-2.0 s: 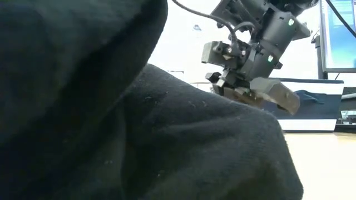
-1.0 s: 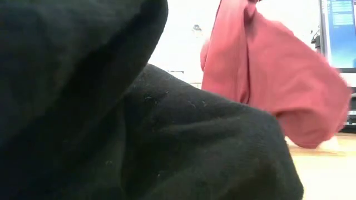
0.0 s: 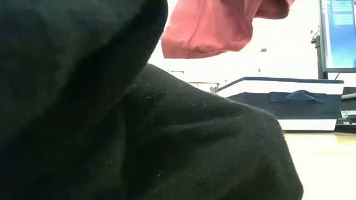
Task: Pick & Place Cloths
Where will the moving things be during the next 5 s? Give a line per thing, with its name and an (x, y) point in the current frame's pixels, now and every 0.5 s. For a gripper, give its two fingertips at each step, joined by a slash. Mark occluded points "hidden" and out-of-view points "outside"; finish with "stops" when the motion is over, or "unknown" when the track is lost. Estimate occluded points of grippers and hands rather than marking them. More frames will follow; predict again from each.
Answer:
red shirt: (217, 6) (184, 19) (178, 17) (170, 19) (170, 17) (172, 15) (175, 14) (175, 17) (181, 8) (186, 3) (184, 3)
right gripper: outside outside outside outside outside outside outside outside outside (236, 6)/(248, 11) (262, 31)/(283, 36)

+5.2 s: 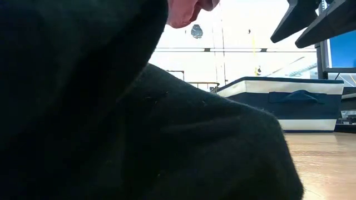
red shirt: (184, 3) (181, 12) (179, 39) (180, 64) (182, 78) (184, 86) (186, 94) hidden hidden (188, 98) (187, 99)
left gripper: outside outside (188, 38)/(185, 40) (187, 54)/(185, 56) (187, 72)/(184, 74) (186, 82)/(183, 84) (186, 93)/(182, 94) (192, 96)/(177, 100) (194, 90)/(179, 95) (192, 68)/(180, 75) (178, 43)/(169, 52)

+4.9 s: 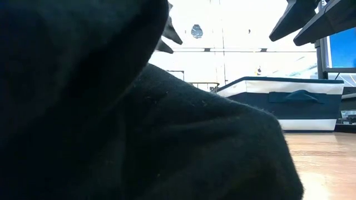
left gripper: (182, 44)/(173, 53) (161, 42)/(152, 49) outside outside outside outside outside outside outside outside outside
right gripper: (271, 39)/(295, 44) (270, 37)/(294, 41) (270, 37)/(294, 41) (268, 36)/(293, 40) (254, 33)/(275, 37) (249, 30)/(268, 34) (246, 24)/(265, 26) (245, 21)/(266, 22) (246, 20)/(268, 20) stops

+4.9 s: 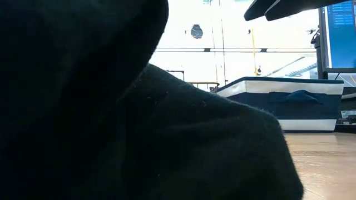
light grey shirt: hidden hidden hidden hidden (160, 2) (177, 5) (186, 4) (184, 7) (188, 9) (190, 14) (192, 19)
right gripper: (245, 19)/(267, 19) (245, 19)/(267, 19) (235, 12)/(254, 12) outside outside outside outside outside outside outside (180, 0)/(182, 1)

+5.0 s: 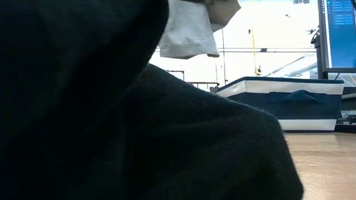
light grey shirt: (192, 19) (192, 30) (191, 34) (191, 36) (191, 41) (192, 50) (194, 57) (195, 60) (194, 67) (193, 82) (190, 87)
right gripper: (180, 0)/(182, 1) (182, 16)/(183, 19) (183, 24)/(184, 26) (183, 29)/(184, 31) (184, 35)/(185, 37) (186, 44)/(187, 46) (188, 51)/(189, 54) (189, 55)/(190, 57) (186, 62)/(187, 64) (181, 78)/(182, 80) (176, 82)/(177, 85)

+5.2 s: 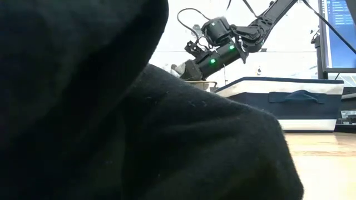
light grey shirt: (188, 86) (190, 88) (191, 97) hidden hidden hidden hidden hidden hidden hidden hidden
right gripper: (174, 81)/(175, 83) (177, 84)/(178, 86) (175, 82)/(177, 85) (170, 79)/(173, 81) (163, 69)/(164, 70) (157, 57)/(158, 59) (156, 69)/(157, 71) (158, 89)/(160, 92) (165, 90)/(167, 92) (171, 59)/(172, 61) (181, 40)/(182, 43)

